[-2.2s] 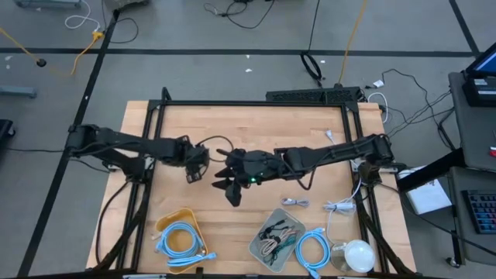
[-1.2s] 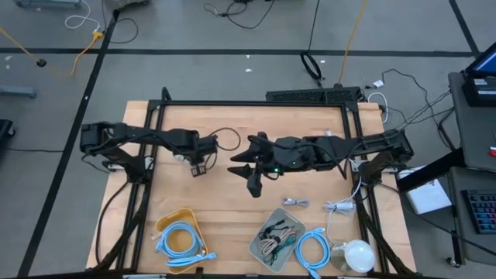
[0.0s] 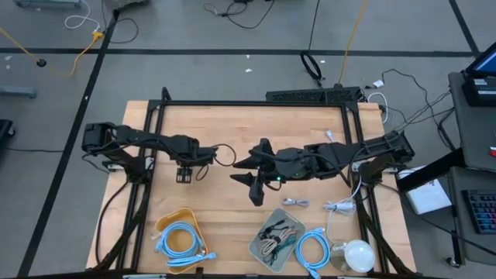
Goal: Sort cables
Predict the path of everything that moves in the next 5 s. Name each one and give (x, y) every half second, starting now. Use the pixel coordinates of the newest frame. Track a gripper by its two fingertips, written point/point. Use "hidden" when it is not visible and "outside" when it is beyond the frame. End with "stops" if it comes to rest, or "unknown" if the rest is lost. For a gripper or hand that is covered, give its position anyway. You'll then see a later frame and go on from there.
small white bundled cable: hidden (184, 164) (209, 190) (235, 217) (254, 232) (263, 236) (267, 236) (271, 241) (275, 246) stops
robot's left gripper: (184, 158)/(183, 170) (186, 165)/(185, 170) (221, 172)/(221, 173) (241, 211)/(241, 211) (262, 231)/(262, 231) (270, 229)/(270, 229) (269, 232)/(269, 235) (266, 225)/(266, 233) (242, 191)/(243, 199) (209, 181)/(209, 188) (205, 185)/(206, 192)
robot's right gripper: (230, 176)/(233, 167) (231, 179)/(233, 170) (248, 177)/(252, 169) (266, 159)/(272, 152) (262, 159)/(268, 152) (260, 160)/(266, 152) (259, 160)/(266, 153) (259, 160)/(265, 153) (279, 174)/(285, 166) (293, 194)/(297, 187) (304, 197)/(307, 191)

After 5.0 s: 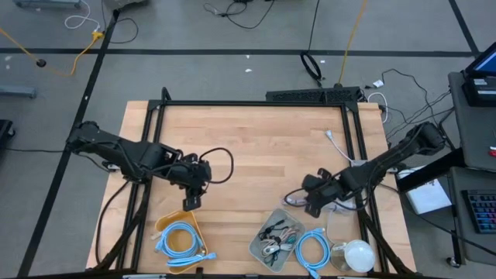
small lavender bundled cable: (295, 202) (295, 202) (295, 204) (291, 200) (284, 192) (286, 220) (283, 229) (277, 234) (273, 236) stops
robot's left gripper: (205, 185)/(206, 192) (205, 186)/(205, 192) (205, 185)/(206, 192) (207, 185)/(208, 192) (208, 185)/(209, 192) (211, 181)/(213, 187) (222, 178)/(226, 183) (226, 180)/(230, 185) (226, 184)/(229, 188) stops
robot's right gripper: (304, 197)/(307, 191) (301, 203)/(303, 196) (296, 208)/(297, 201) (295, 198)/(295, 196) (282, 197)/(282, 196) (293, 222)/(292, 220) (295, 223)/(294, 221) (277, 239)/(276, 238) (273, 239)/(272, 236) (278, 243)/(274, 234) (302, 244)/(300, 236)

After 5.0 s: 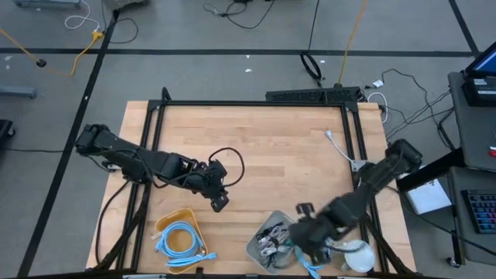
light blue coiled cable: (312, 251) (312, 251) (312, 251) (304, 249) (305, 212) (277, 194) (266, 185) (266, 180) (262, 177) (238, 180) (209, 202)
robot's left gripper: (225, 187)/(228, 192) (224, 191)/(226, 197) (221, 199)/(223, 206) (220, 202)/(222, 209) (220, 200)/(222, 206) (223, 180)/(227, 183) (248, 182)/(249, 184) (243, 176)/(249, 179) (260, 180)/(264, 182) (247, 182)/(248, 183) (199, 200)/(201, 201)
robot's right gripper: (302, 244)/(300, 236) (301, 267)/(302, 259) (303, 266)/(305, 259) (298, 267)/(299, 264) (299, 229)/(300, 228) (271, 241)/(271, 239) (265, 202)/(265, 200) (264, 202)/(264, 200) (257, 198)/(258, 196) (257, 213)/(256, 203) (267, 198)/(267, 188)

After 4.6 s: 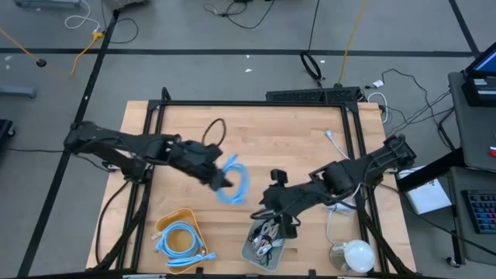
light blue coiled cable: (233, 181) (203, 208) (181, 229) (186, 231) (189, 233) (185, 233) (181, 232) (181, 230) (178, 231) (175, 233) (175, 233)
robot's left gripper: (235, 184)/(236, 185) (196, 207)/(197, 207) (184, 236)/(186, 236) (192, 236)/(193, 236) (188, 240)/(190, 240) (188, 235)/(190, 235) (183, 237)/(185, 238) (180, 237)/(182, 237) (179, 234)/(181, 234) (174, 240)/(176, 240) (179, 236)/(181, 236)
robot's right gripper: (259, 215)/(258, 204) (267, 195)/(267, 185) (265, 183)/(264, 173) (263, 182)/(263, 172) (262, 182)/(261, 172) (261, 182)/(261, 172) (261, 182)/(261, 172) (260, 182)/(260, 172) stops

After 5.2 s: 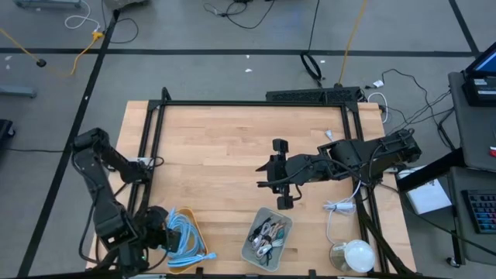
light blue coiled cable: (175, 232) (178, 232) (181, 231) (180, 236) (179, 241) (177, 238) (181, 238) (181, 240) (181, 242) (185, 241) (190, 239)
robot's left gripper: (177, 238)/(179, 238) (180, 247)/(184, 248) (187, 241)/(188, 241) (183, 250)/(185, 251) (171, 260)/(173, 261) (176, 256)/(177, 256) (184, 254)/(185, 254) (177, 260)/(180, 261) (169, 263)/(175, 265) (167, 252)/(175, 254) (166, 233)/(173, 235)
robot's right gripper: (256, 181)/(256, 171) (256, 181)/(256, 171) (256, 181)/(256, 171) (256, 181)/(256, 171) (256, 181)/(256, 171) (256, 182)/(255, 171) (255, 182)/(255, 171) (255, 182)/(255, 171) (255, 182)/(254, 171) (253, 196)/(252, 186) (230, 231)/(228, 223)

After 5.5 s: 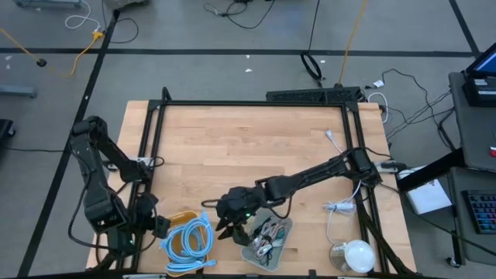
robot's left gripper: (162, 225)/(170, 227) (161, 217)/(168, 222) (159, 217)/(166, 223) (159, 214)/(165, 220) (158, 215)/(165, 221) (158, 215)/(165, 221) (160, 218)/(166, 224) (173, 228)/(179, 233) stops
robot's right gripper: (219, 239)/(217, 232) (215, 248)/(215, 242) (209, 243)/(210, 238) (223, 236)/(223, 236) (217, 229)/(217, 229) (214, 234)/(214, 234) (209, 236)/(209, 236) (206, 234)/(206, 234) (207, 237)/(207, 237) (212, 239)/(214, 233) (212, 238)/(214, 231)

